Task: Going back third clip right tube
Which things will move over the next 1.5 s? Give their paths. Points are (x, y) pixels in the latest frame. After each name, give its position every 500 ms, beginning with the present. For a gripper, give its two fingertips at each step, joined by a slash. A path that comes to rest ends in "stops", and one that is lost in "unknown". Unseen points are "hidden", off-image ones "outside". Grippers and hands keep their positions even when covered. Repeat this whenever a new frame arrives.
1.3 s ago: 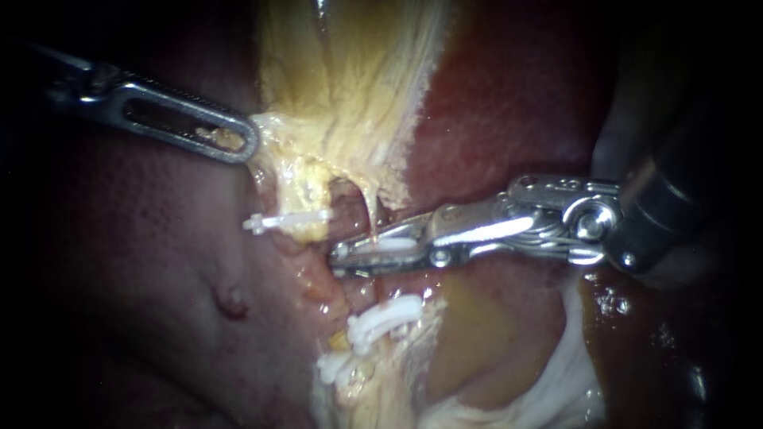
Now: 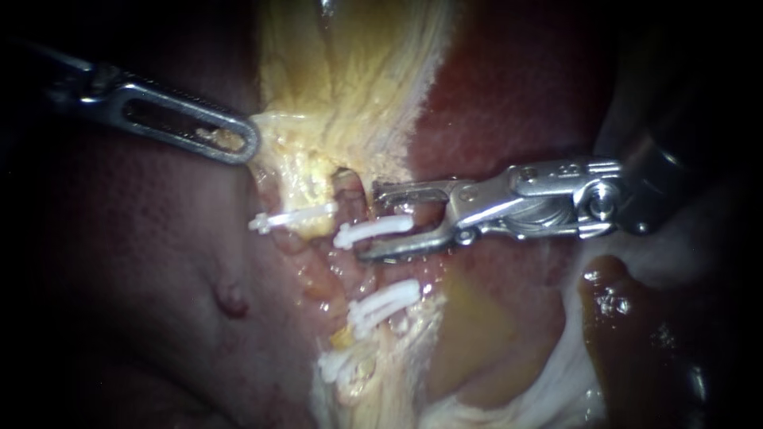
white surgical clip: (373, 230) (373, 231) (390, 234) (410, 235)
yellowish gallbladder with clipped duct: (343, 95) (343, 95) (354, 100) (367, 105)
left gripper: (258, 143)/(255, 148) (258, 144)/(255, 149) (278, 156)/(274, 162) (329, 184)/(325, 189)
right gripper: (374, 191)/(359, 255) (455, 188)/(457, 262) (476, 195)/(479, 271) (476, 198)/(478, 273)

